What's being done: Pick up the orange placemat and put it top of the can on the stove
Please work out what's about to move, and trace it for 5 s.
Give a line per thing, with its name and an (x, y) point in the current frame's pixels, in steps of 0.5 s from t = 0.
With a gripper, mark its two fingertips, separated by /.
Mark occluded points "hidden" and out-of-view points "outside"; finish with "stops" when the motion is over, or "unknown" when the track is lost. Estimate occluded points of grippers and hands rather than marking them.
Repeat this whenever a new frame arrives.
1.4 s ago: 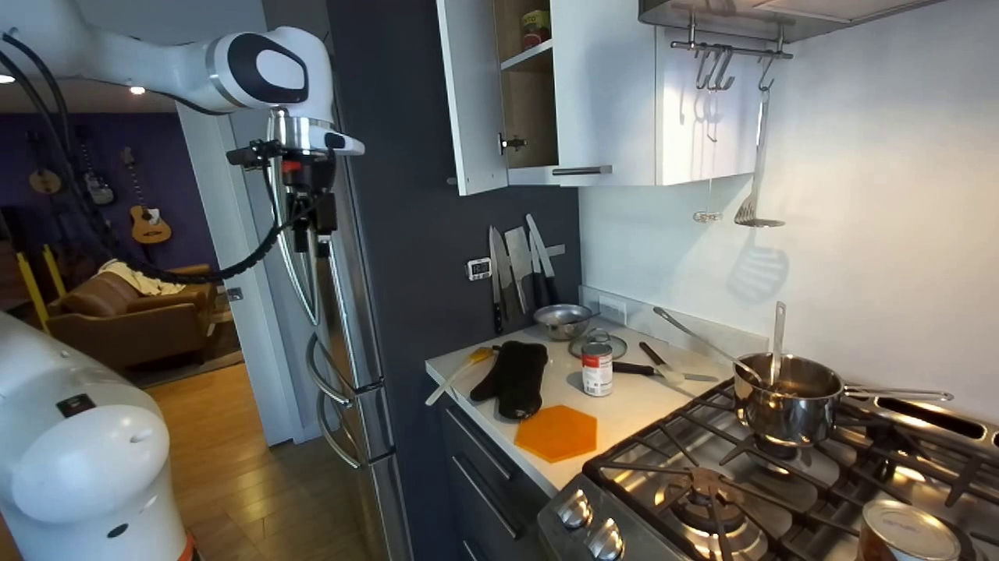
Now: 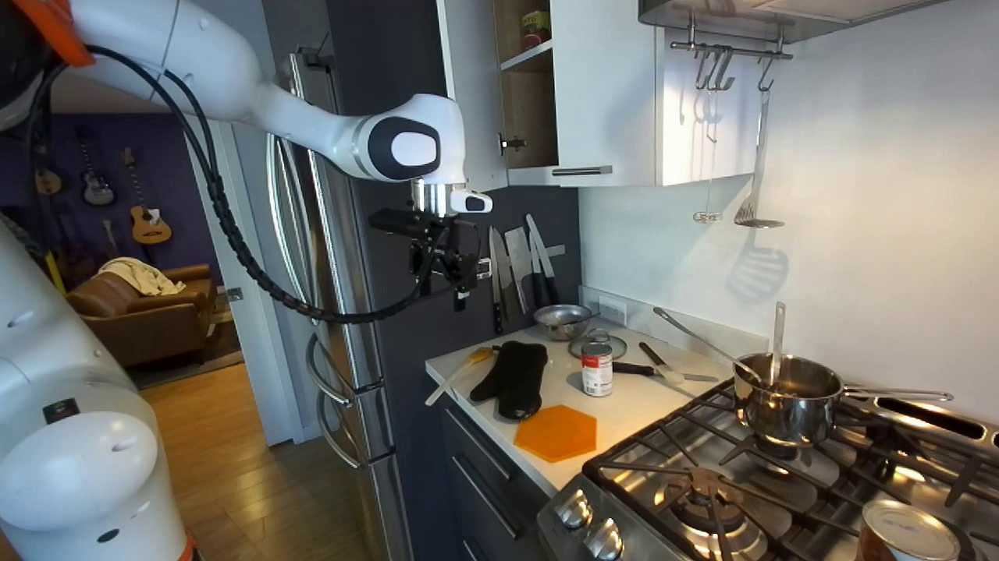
gripper: (461, 311)/(429, 300) (490, 321)/(459, 310) (534, 349)/(501, 338) (568, 375)/(530, 364) (571, 376)/(533, 365) (572, 387)/(534, 375) (591, 408)/(553, 394) (602, 424)/(562, 412) (605, 431)/(564, 419) (603, 435)/(564, 424) (598, 438)/(570, 430)

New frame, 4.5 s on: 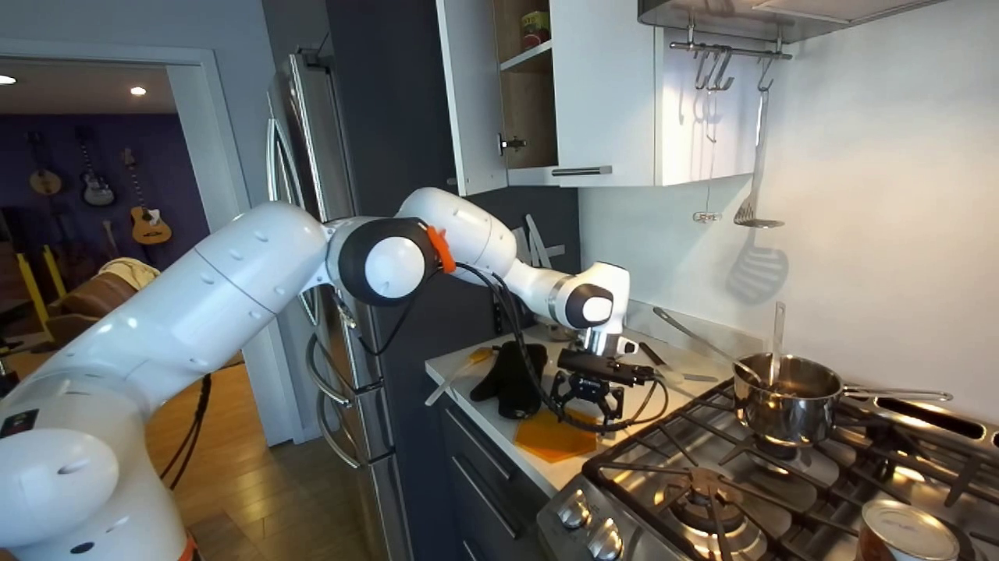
orange hexagonal placemat: (556, 432) (556, 432) (555, 432) (554, 432) (554, 432) (554, 431) (555, 430) (557, 426) (565, 412) (578, 396) (587, 379)
gripper: (604, 435)/(564, 424) (598, 438)/(569, 430) (596, 435)/(570, 428) (603, 424)/(576, 419) (597, 428)/(578, 424) (594, 427)/(583, 425) (589, 425)/(585, 424) (587, 404)/(584, 403) (587, 382)/(583, 381) (586, 357)/(583, 356) (596, 341)/(593, 339)

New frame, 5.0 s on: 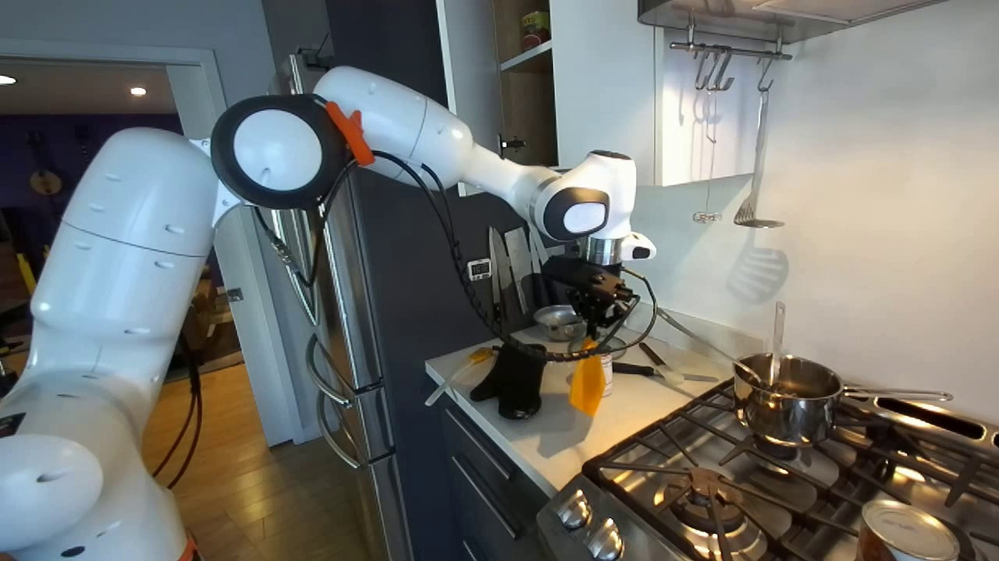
orange hexagonal placemat: (587, 379) (612, 355) (658, 357) (716, 374) (762, 378) (767, 380) (788, 395) (823, 425) (863, 449) (887, 480) (891, 517)
gripper: (596, 341)/(593, 339) (622, 319)/(619, 317) (669, 319)/(666, 316) (727, 334)/(725, 329) (775, 341)/(774, 336) (777, 342)/(776, 337) (799, 358)/(798, 352) (838, 395)/(838, 389) (878, 420)/(878, 414) (914, 464)/(914, 457) (961, 524)/(961, 516)

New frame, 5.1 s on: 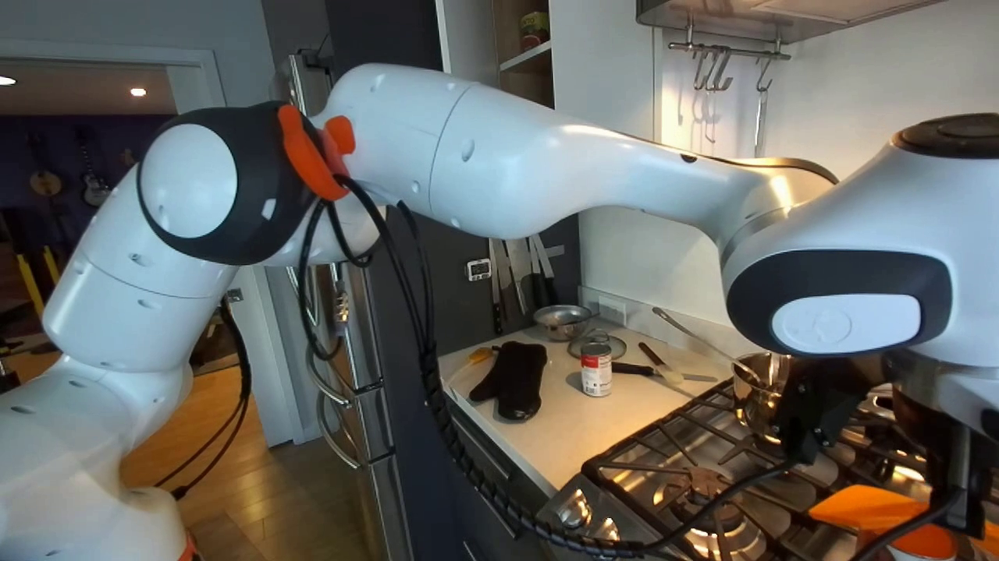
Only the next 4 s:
gripper: (962, 531)/(962, 523) outside/(946, 558) outside outside outside/(941, 525) (919, 522)/(881, 448) (813, 417)/(766, 375) (711, 400)/(665, 371) (677, 402)/(632, 373)

